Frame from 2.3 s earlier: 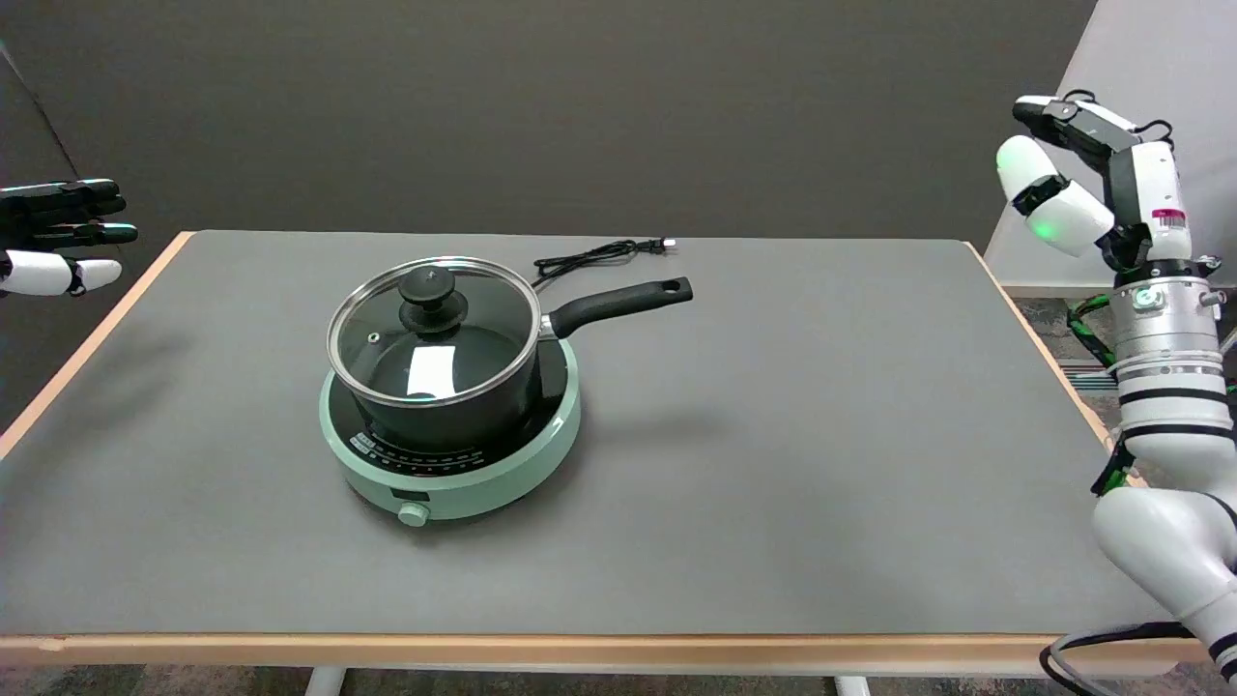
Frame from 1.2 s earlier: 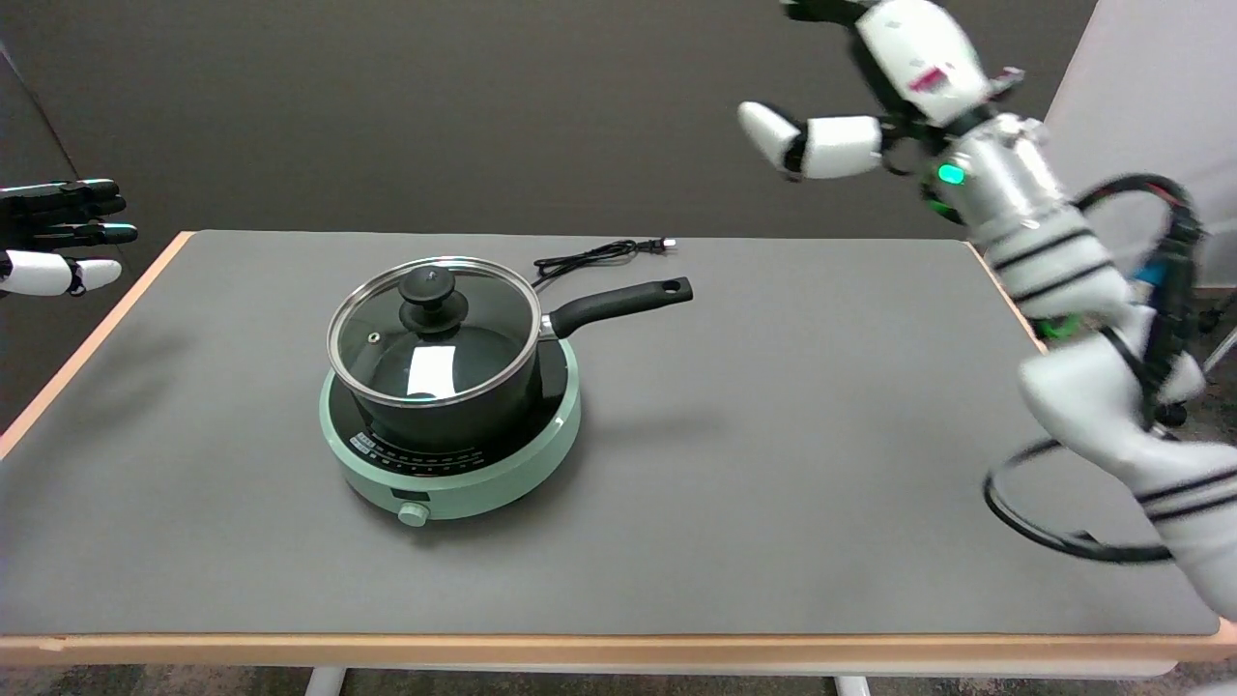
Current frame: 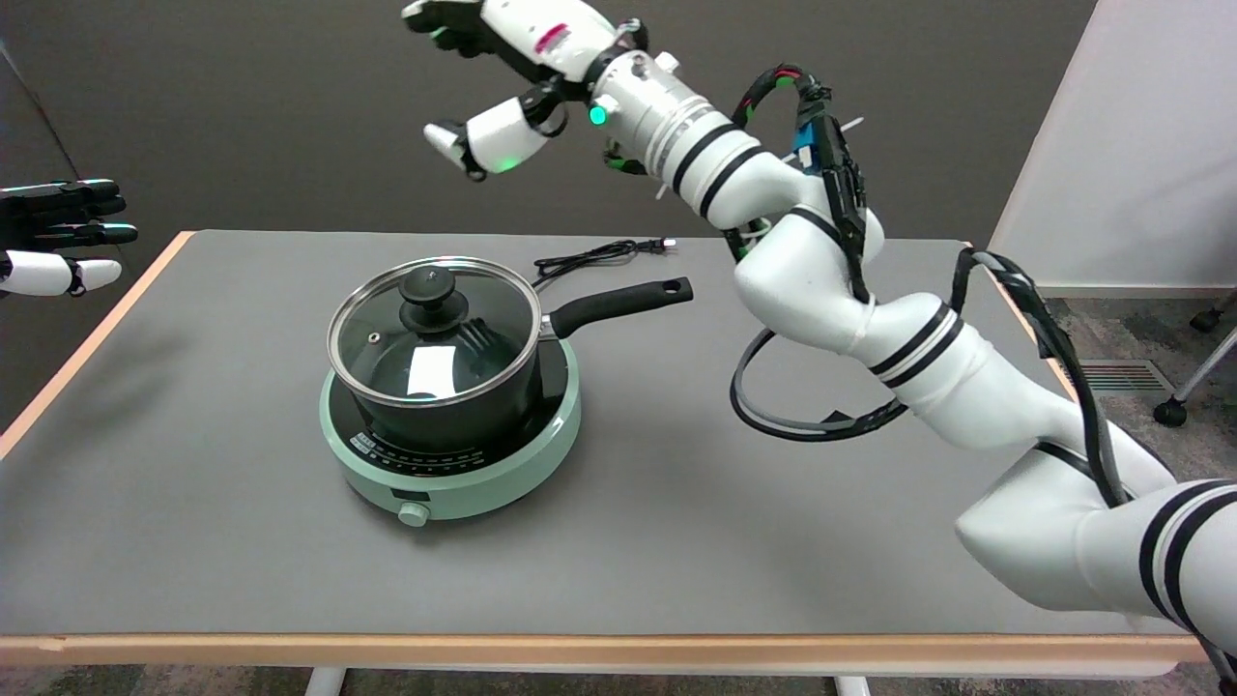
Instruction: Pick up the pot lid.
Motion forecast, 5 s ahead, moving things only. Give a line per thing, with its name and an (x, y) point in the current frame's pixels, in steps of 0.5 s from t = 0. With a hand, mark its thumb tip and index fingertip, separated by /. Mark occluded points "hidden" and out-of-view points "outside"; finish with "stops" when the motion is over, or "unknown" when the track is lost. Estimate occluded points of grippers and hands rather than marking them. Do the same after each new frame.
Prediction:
right robot hand: (429, 131)/(408, 17) (383, 199)/(319, 81) (394, 265)/(305, 170) (404, 334)/(319, 255) (413, 327)/(341, 265) (422, 319)/(363, 275) (434, 316)/(374, 277) (446, 315)/(383, 278) stops

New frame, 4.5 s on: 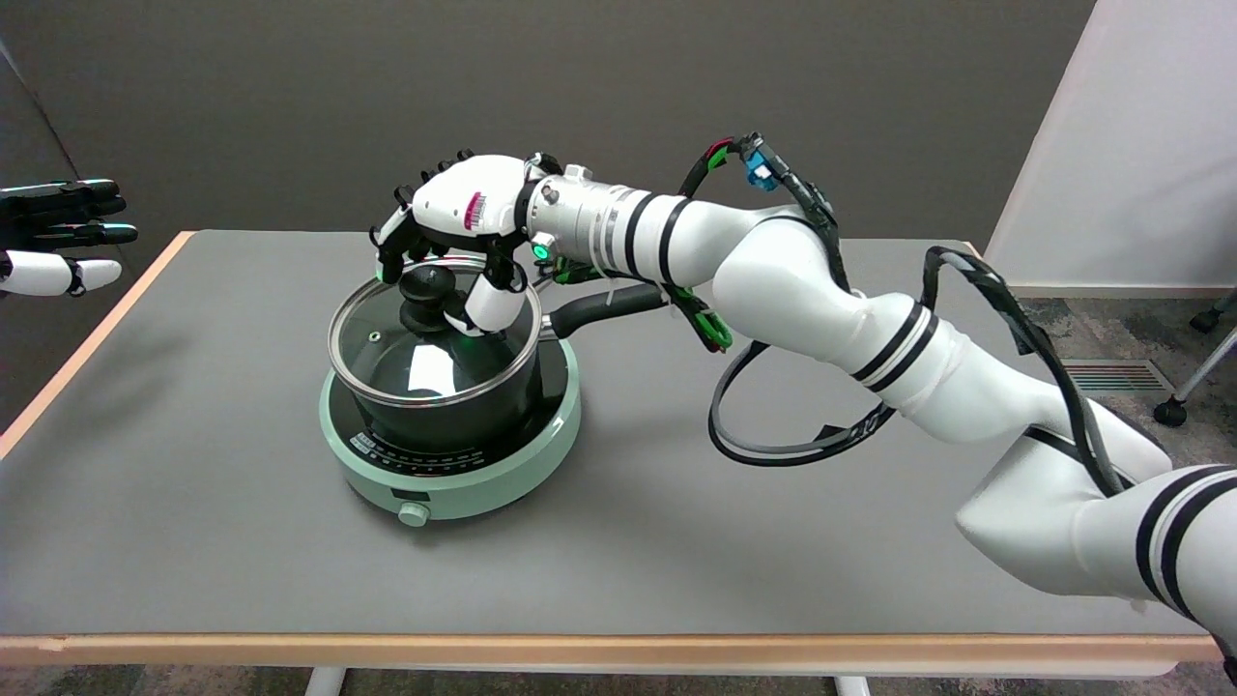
glass pot lid with black knob: (433, 329) (433, 329) (433, 329) (434, 329) (435, 329) (437, 331) (434, 330) (426, 326) (406, 311) (389, 275) (427, 217)
right robot hand: (448, 317)/(385, 280) (445, 318)/(382, 282) (442, 319)/(381, 285) (439, 319)/(385, 288) (436, 319)/(388, 291) (428, 322)/(395, 292) (424, 322)/(394, 289) (421, 320)/(388, 284) (423, 315)/(381, 276) (414, 280)/(371, 238) (448, 220)/(406, 184)

